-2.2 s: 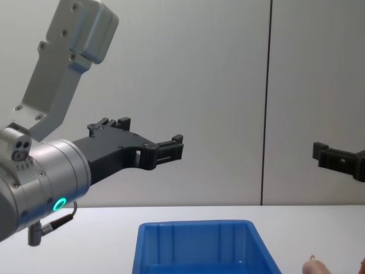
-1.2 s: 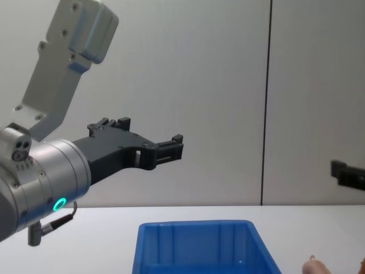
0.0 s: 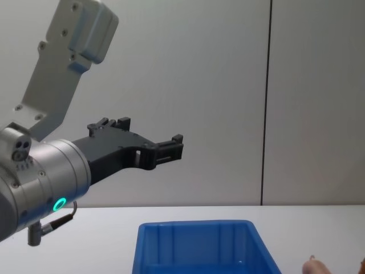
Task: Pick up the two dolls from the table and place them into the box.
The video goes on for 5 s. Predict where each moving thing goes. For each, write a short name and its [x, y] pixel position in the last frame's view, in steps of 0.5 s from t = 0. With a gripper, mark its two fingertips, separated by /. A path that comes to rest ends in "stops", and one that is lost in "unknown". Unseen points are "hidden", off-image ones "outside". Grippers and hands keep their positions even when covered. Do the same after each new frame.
brown toy lion: [363, 268] [363, 268] [363, 266] [338, 228] [314, 190] [259, 193] hidden hidden hidden hidden hidden
right gripper: outside outside outside outside [308, 191]/[327, 180] [259, 203]/[279, 188] [246, 219]/[274, 197] [246, 235]/[283, 205] [294, 250]/[331, 222] [317, 267]/[355, 247] [321, 273]/[355, 267]

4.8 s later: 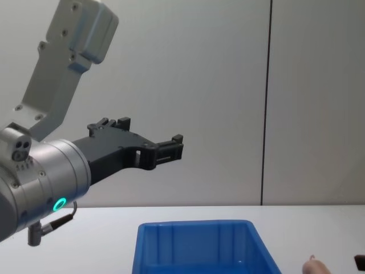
pink toy pig: [317, 270] [317, 270] [312, 269] [290, 233] [268, 196] [240, 254] [234, 270] stops
left gripper: [125, 123]/[179, 140] [125, 123]/[179, 140] [125, 123]/[179, 140] [125, 123]/[179, 140] [125, 123]/[179, 140] [125, 123]/[179, 140] [125, 123]/[179, 140] [125, 123]/[179, 140] [103, 140]/[157, 160] [72, 173]/[126, 195] [43, 221]/[98, 243]
right gripper: [321, 273]/[360, 263] [321, 273]/[348, 273] outside outside [274, 207]/[289, 195] [239, 215]/[264, 195] [249, 220]/[282, 193] [295, 223]/[329, 197] [318, 224]/[351, 199] [329, 224]/[361, 200] [331, 224]/[364, 200]

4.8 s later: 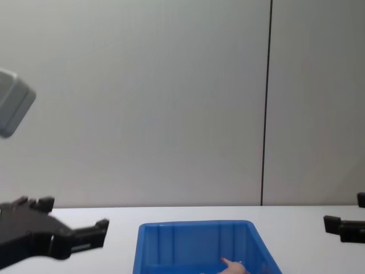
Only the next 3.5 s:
left gripper: [48, 203]/[103, 225] [36, 247]/[90, 268] [34, 271]/[87, 273] outside outside outside outside [152, 174]/[194, 195]

